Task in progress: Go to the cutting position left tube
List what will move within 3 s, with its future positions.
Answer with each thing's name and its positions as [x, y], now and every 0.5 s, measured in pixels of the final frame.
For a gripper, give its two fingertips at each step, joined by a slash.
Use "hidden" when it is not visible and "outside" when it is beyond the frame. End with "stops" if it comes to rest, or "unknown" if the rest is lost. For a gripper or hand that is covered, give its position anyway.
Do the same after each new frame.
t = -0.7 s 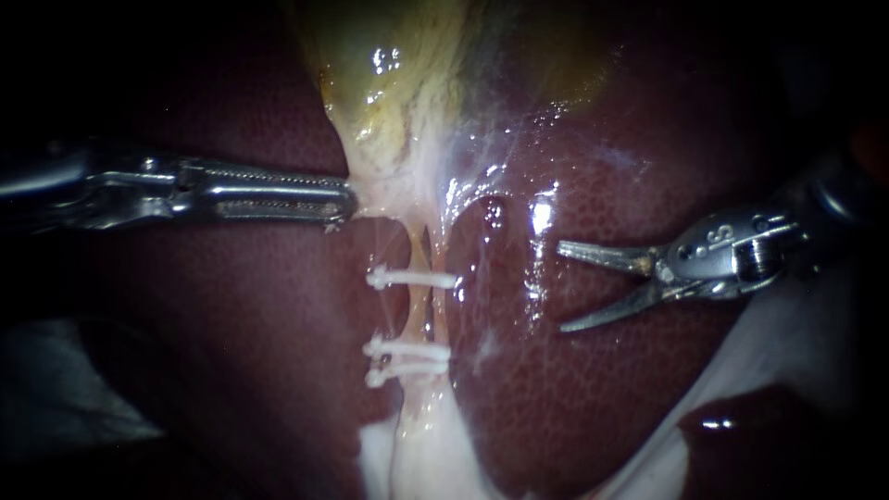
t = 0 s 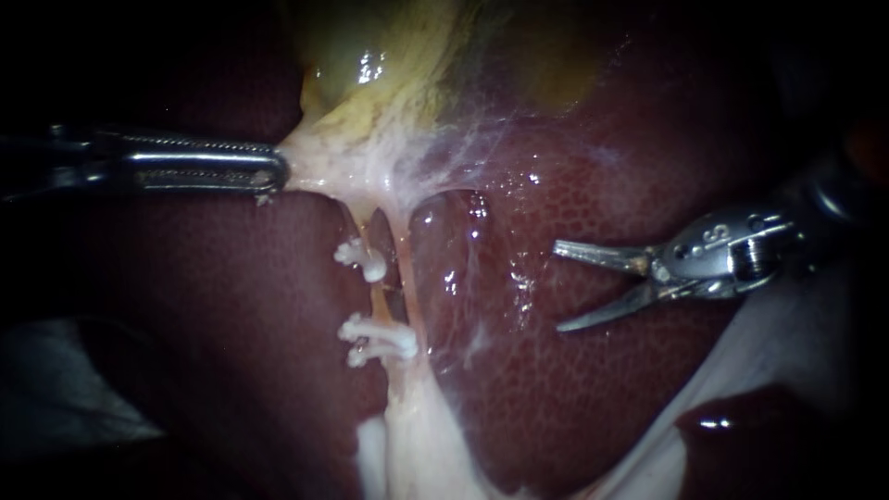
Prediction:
tube with white clips: [378, 294] [376, 294] [376, 294] [376, 294] [372, 296] [364, 298] [354, 299]
right gripper: [554, 247]/[557, 329] [453, 281]/[449, 364] [402, 284]/[395, 357] [378, 278]/[360, 343] [337, 288]/[337, 353] [293, 290]/[301, 353] [254, 281]/[256, 342]

